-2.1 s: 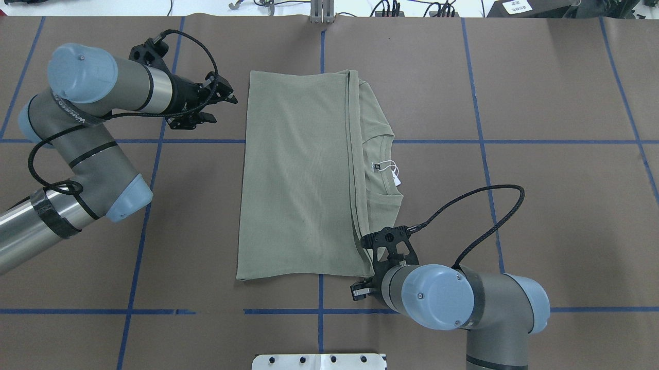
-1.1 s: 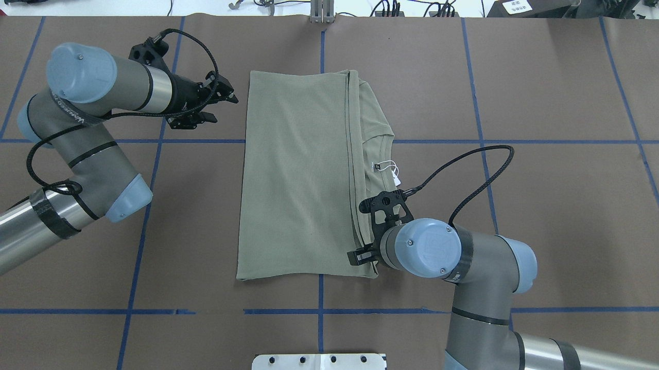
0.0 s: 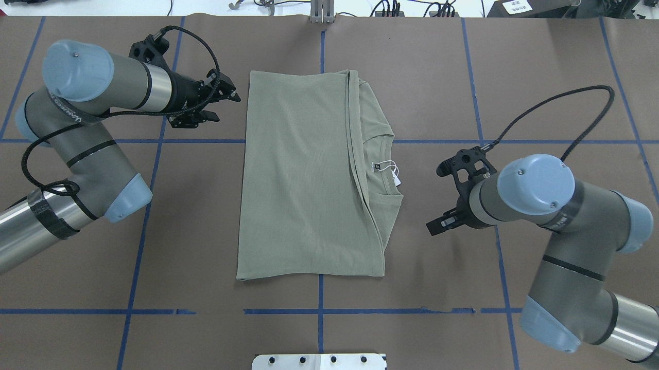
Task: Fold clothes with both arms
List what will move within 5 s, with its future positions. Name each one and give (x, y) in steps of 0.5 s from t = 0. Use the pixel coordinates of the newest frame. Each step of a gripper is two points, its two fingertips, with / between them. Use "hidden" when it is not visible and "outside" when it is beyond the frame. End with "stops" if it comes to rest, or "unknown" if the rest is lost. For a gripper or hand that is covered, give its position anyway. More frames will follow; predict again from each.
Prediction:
robot's right gripper: (432, 225)/(467, 208) (365, 189)/(401, 177) (343, 180)/(379, 170) (351, 185)/(386, 174) (367, 191)/(401, 179) (424, 181)/(456, 164) (408, 178)/(446, 171) (372, 206)/(408, 219) (361, 242)/(388, 261) (358, 243)/(384, 262) (360, 243)/(380, 260)

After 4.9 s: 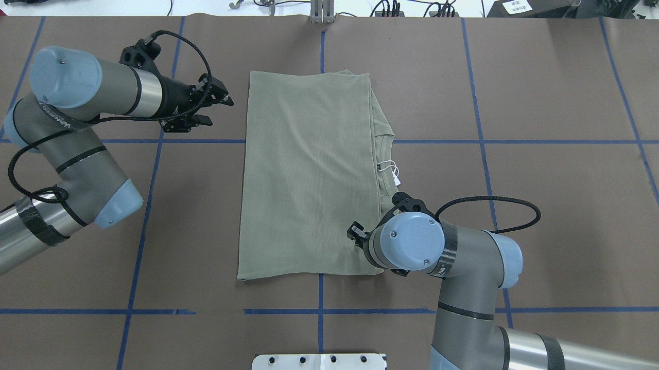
olive green shirt: (314, 177) (314, 177) (314, 177) (316, 180) (325, 193) (326, 195) (326, 195) (328, 202) (330, 212) (333, 227) (332, 199)
robot's left gripper: (211, 121)/(231, 103) (211, 120)/(231, 102) (211, 121)/(231, 103) (223, 159)/(241, 139) (235, 244)/(255, 225) (239, 292)/(260, 274) (246, 303)/(263, 289) (256, 297)/(256, 296) (258, 307)/(259, 306) (261, 312)/(262, 311) (275, 219)/(276, 218)
robot's right gripper: (358, 243)/(381, 260) (368, 250)/(373, 254) (368, 251)/(371, 253) (376, 255)/(378, 257) (383, 269)/(385, 271) (384, 271)/(387, 273) (384, 271)/(387, 273) (384, 272)/(386, 274) (384, 288)/(387, 290) (393, 285)/(395, 287) (392, 209)/(394, 211)

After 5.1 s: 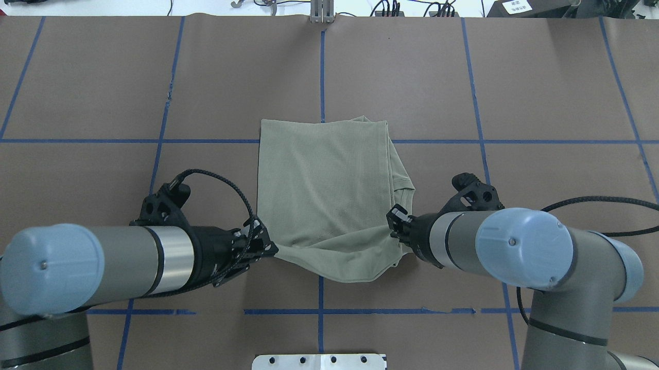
olive green shirt: (333, 195) (337, 180) (334, 171) (332, 168) stops
robot's left gripper: (274, 193)/(275, 192) (261, 140)/(262, 139) (259, 132)/(260, 131) (247, 108)/(256, 101) (235, 98)/(250, 87) (223, 98)/(237, 87) (220, 98)/(234, 87) (218, 99)/(233, 88) (210, 103)/(225, 93) (160, 110)/(176, 107) (69, 110)/(86, 113)
robot's right gripper: (391, 189)/(393, 191) (387, 142)/(389, 144) (377, 128)/(380, 130) (380, 101)/(402, 115) (377, 89)/(408, 107) (352, 134)/(361, 139) (346, 158)/(346, 158) (371, 113)/(371, 113) (399, 83)/(399, 83) (476, 80)/(476, 80) (573, 76)/(573, 76)

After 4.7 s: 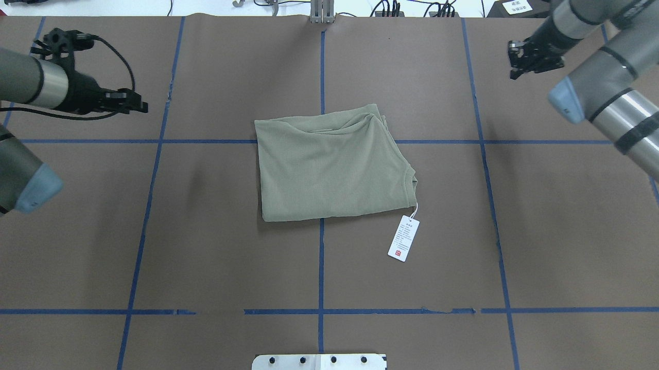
robot's left gripper: (122, 109)/(139, 109) (38, 111)/(54, 115) outside/(3, 116) outside outside outside outside outside outside outside outside
robot's right gripper: (521, 76)/(521, 76) (609, 86)/(609, 86) (652, 117)/outside (653, 130)/outside (638, 136)/outside (635, 135)/outside (636, 131)/outside (645, 138)/outside (645, 138)/outside (649, 129)/outside outside

